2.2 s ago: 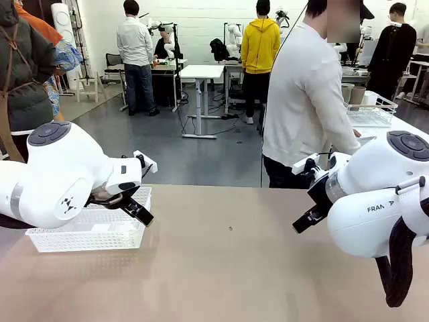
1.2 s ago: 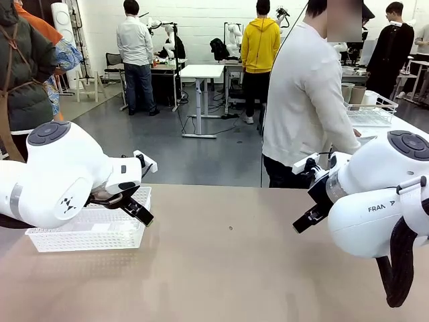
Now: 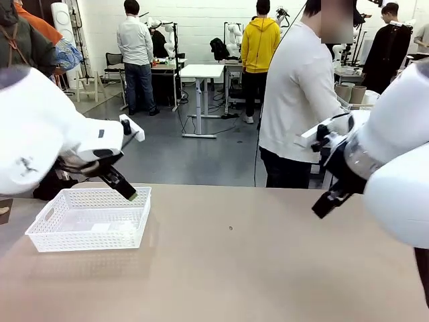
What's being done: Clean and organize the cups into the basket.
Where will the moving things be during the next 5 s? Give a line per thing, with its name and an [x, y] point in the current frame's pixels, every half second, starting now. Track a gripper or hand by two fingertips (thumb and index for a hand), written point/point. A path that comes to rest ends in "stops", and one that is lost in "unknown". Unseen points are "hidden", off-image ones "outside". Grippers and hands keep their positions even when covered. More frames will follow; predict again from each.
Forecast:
tall brown cup: [343, 97] [343, 97] hidden hidden hidden [351, 66] hidden hidden hidden hidden hidden
blue cloth: hidden [367, 144] [368, 113] [369, 85] [365, 81] [369, 87] [371, 102] [370, 106] [368, 107] [373, 100] [378, 93]
hand on the left: outside outside outside outside [366, 82]/[371, 80] [370, 82]/[377, 81] [371, 86]/[378, 87] [369, 87]/[375, 90] [368, 87]/[375, 89] [373, 88]/[381, 87] [379, 90]/[388, 87]
hand on the right: outside outside outside outside outside outside [369, 82]/[378, 84] [362, 83]/[368, 84] outside outside [366, 81]/[374, 73]
robot's left gripper: [134, 198]/[114, 179] [114, 182]/[93, 158] [126, 182]/[107, 165] [95, 133]/[94, 148] [51, 125]/[50, 160] [10, 122]/[10, 158] outside outside stops
robot's right gripper: [345, 194]/[318, 215] [392, 194]/[356, 222] [377, 195]/[343, 217] [415, 175]/[411, 166] outside outside outside outside stops

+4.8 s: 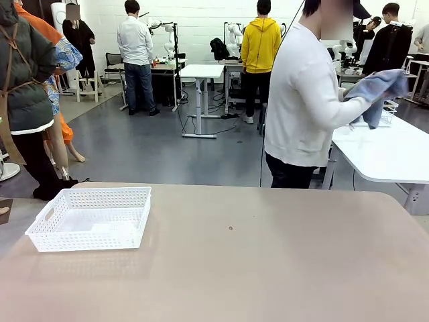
tall brown cup: hidden [383, 75] [383, 80] [382, 87] hidden hidden hidden [372, 100] [366, 126] [355, 170] [341, 212]
blue cloth: [377, 93] [378, 94] [378, 98] [379, 103] [378, 102] [378, 96] [377, 101] [383, 131] [389, 153] stops
hand on the left: [377, 89]/[387, 85] [382, 92]/[391, 89] [382, 95]/[391, 93] [381, 98]/[390, 97] [378, 98]/[387, 97] [374, 97]/[383, 93] [377, 98]/[387, 97] [381, 127]/[385, 131] [377, 156]/[376, 165] [349, 178]/[355, 190] [332, 214]/[327, 235]
hand on the right: [364, 82]/[372, 75] [369, 78]/[376, 69] [370, 81]/[377, 72] [371, 86]/[378, 78] outside outside [362, 87]/[369, 81] [366, 93]/[369, 92] [373, 104]/[379, 108] [391, 123]/[404, 120] [392, 128]/[404, 126]

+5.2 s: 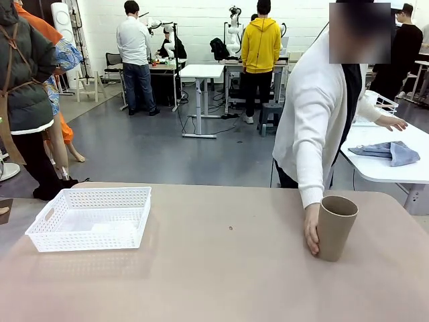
pinkish brown cup: hidden hidden [357, 98] hidden hidden hidden hidden [374, 78] [382, 95] [384, 96] [386, 96]
blue cloth: [389, 153] [389, 153] [389, 153] [374, 137] [369, 104] [369, 87] [364, 95] [377, 93] [379, 107] [378, 107] [376, 108]
hand on the left: [326, 229]/[316, 253] [366, 184]/[364, 200] [398, 148]/[402, 158] [392, 118]/[389, 120] [375, 94]/[375, 89] [362, 92]/[368, 87] [364, 94]/[369, 92] [374, 93]/[382, 89] [386, 101]/[395, 101] [383, 103]/[392, 104] [379, 106]/[389, 106]
hand on the right: [392, 130]/[405, 129] outside outside outside outside [362, 74]/[369, 70] outside [367, 75]/[381, 68] [371, 93]/[382, 86] [374, 93]/[385, 86] [377, 92]/[389, 86]
robot's left gripper: outside outside [12, 156]/outside [49, 180]/[11, 177] [52, 190]/[14, 187] [52, 188]/[14, 185] [35, 193]/outside [36, 202]/outside stops
robot's right gripper: outside outside outside outside outside outside [409, 219]/[420, 242] [383, 221]/[394, 239] [366, 224]/[377, 242] stops

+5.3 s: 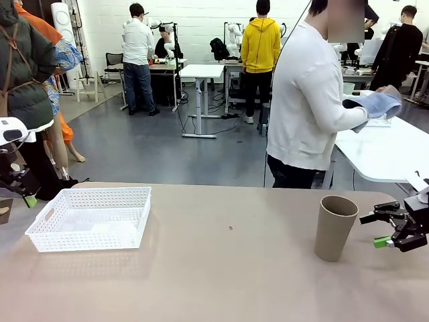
pinkish brown cup: [387, 97] [389, 101] [388, 102] [381, 102] [377, 101] [376, 99] [377, 98] [377, 97] hidden hidden hidden
blue cloth: [375, 109] [380, 114] [379, 115] [376, 116] [375, 115] [375, 113] [376, 112] [376, 113] [374, 116] [372, 119] [370, 118]
hand on the left: [377, 108]/[387, 107] [384, 110]/[392, 113] [384, 111]/[391, 115] [383, 110]/[390, 114] [381, 108]/[388, 112] [377, 109]/[385, 111] [372, 111]/[381, 110] [369, 111]/[378, 109] [368, 106]/[376, 107] [368, 102]/[375, 105] [368, 98]/[374, 102]
hand on the right: [379, 92]/[391, 87] [376, 96]/[386, 90] [375, 97]/[386, 92] [368, 100]/[376, 95] [366, 99]/[377, 92] [366, 98]/[377, 91] [364, 98]/[374, 92] [363, 97]/[373, 92] [364, 96]/[372, 92] [365, 94]/[372, 91] outside
robot's left gripper: [29, 206]/outside [30, 212]/outside [32, 212]/outside [33, 214]/outside [34, 219]/outside [38, 227]/[5, 223] [46, 230]/[13, 225] [52, 229]/[20, 225] [49, 233]/[29, 231] [47, 233]/[33, 231] [41, 232]/[39, 232]
robot's right gripper: [361, 222]/[373, 244] [353, 225]/[367, 248] [337, 228]/[351, 251] [325, 228]/[340, 250] [315, 229]/[330, 250] [315, 230]/[330, 250] [315, 230]/[329, 250] [315, 230]/[329, 251] [314, 236]/[323, 248] [313, 233]/[326, 250] [315, 241]/[317, 244]

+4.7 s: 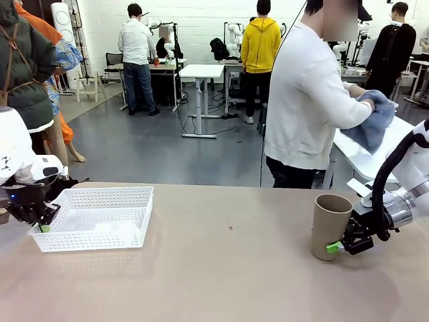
white plastic basket: [96, 219] [102, 221] [108, 223] [124, 227] [155, 234] [177, 236] [197, 236] [213, 237] stops
tall brown cup: [330, 227] [339, 217] [348, 207] [364, 190] [393, 163] [397, 159] [396, 160] [395, 161] [325, 148] [268, 173] [252, 193]
blue cloth: [371, 121] [369, 117] [368, 113] [366, 111] [365, 111] [364, 113] [364, 114] [363, 115] [362, 102] hidden hidden
hand on the left: [368, 100]/[374, 104] [367, 97]/[374, 100] [366, 95]/[373, 97] [365, 93]/[372, 95] [363, 94]/[369, 95] [363, 95]/[369, 97] [363, 97]/[369, 99] [360, 97]/[367, 99] outside outside outside
robot's left gripper: [44, 233]/[36, 232] [41, 232]/[39, 232] [44, 233]/[42, 233] [65, 233]/[63, 233] [99, 241]/[96, 241] [131, 241]/[128, 240] [156, 241]/[154, 241] stops
robot's right gripper: [314, 238]/[321, 247] [313, 234]/[326, 250] [317, 230]/[330, 246] [345, 196]/[357, 214] [371, 168]/[383, 188] [368, 172]/[380, 191] [368, 172]/[380, 191] [368, 172]/[380, 191] [328, 158]/[330, 174] [270, 185]/[263, 199] [256, 194]/[248, 208]

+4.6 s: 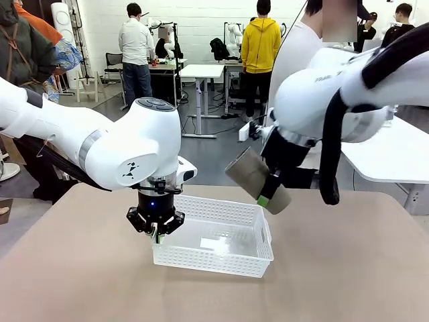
tall brown cup: [258, 180] [250, 197] [242, 213] [235, 228] [234, 240] [235, 248] stops
pinkish brown cup: hidden hidden hidden hidden hidden hidden hidden hidden [368, 106] [365, 111] [363, 116]
blue cloth: hidden hidden hidden hidden hidden hidden hidden hidden [371, 118] [387, 136] [398, 150]
hand on the left: outside outside outside outside outside outside outside outside [374, 117]/[379, 120] [384, 136]/[384, 141] [382, 143]/[379, 150]
hand on the right: outside outside outside outside outside outside outside outside [359, 104]/[367, 99] [360, 106]/[365, 107] [359, 109]/[368, 117]
robot's right gripper: [269, 190]/[261, 204] [253, 197]/[246, 211] [248, 219]/[244, 235] [246, 236]/[245, 254] [245, 240]/[245, 259] [246, 237]/[247, 259] [247, 224]/[248, 245] [298, 165]/[305, 187] [394, 180]/[423, 210] outside outside

